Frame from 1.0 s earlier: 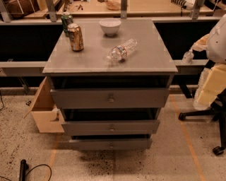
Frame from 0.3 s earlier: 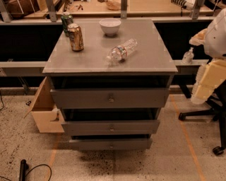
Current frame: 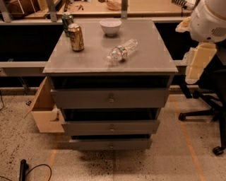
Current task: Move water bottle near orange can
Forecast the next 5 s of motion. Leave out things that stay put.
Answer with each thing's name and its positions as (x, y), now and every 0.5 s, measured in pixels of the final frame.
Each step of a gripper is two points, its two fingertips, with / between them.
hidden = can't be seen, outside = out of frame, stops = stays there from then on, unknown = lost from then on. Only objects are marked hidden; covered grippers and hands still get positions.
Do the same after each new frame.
clear plastic water bottle: (123, 51) (123, 51) (123, 51) (123, 51) (123, 51) (123, 51) (120, 49) (118, 48) (117, 48) (120, 37) (124, 26)
robot gripper with yellow fingers: (176, 30)/(190, 83) (152, 23)/(174, 66) (127, 19)/(153, 55) (124, 15)/(150, 52) (119, 17)/(144, 53) (108, 26)/(135, 56) (104, 39)/(125, 59) (104, 49)/(118, 61) (105, 51)/(116, 60) (108, 38)/(118, 50) (111, 25)/(121, 40)

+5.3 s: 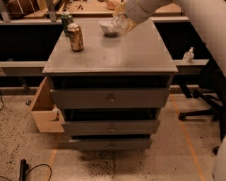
clear plastic water bottle: (126, 18) (120, 24) (113, 30) (105, 35) (95, 40) (90, 41) (89, 42) (89, 42) (87, 44) (86, 46) (86, 46)
robot gripper with yellow fingers: (113, 16)/(122, 34) (108, 23)/(117, 39) (100, 28)/(110, 45) (92, 33)/(100, 49) (82, 38)/(90, 53) (76, 39)/(83, 55) (76, 41)/(83, 56) (75, 39)/(82, 56) (74, 30)/(84, 59) (78, 17)/(89, 59) (91, 5)/(100, 51)

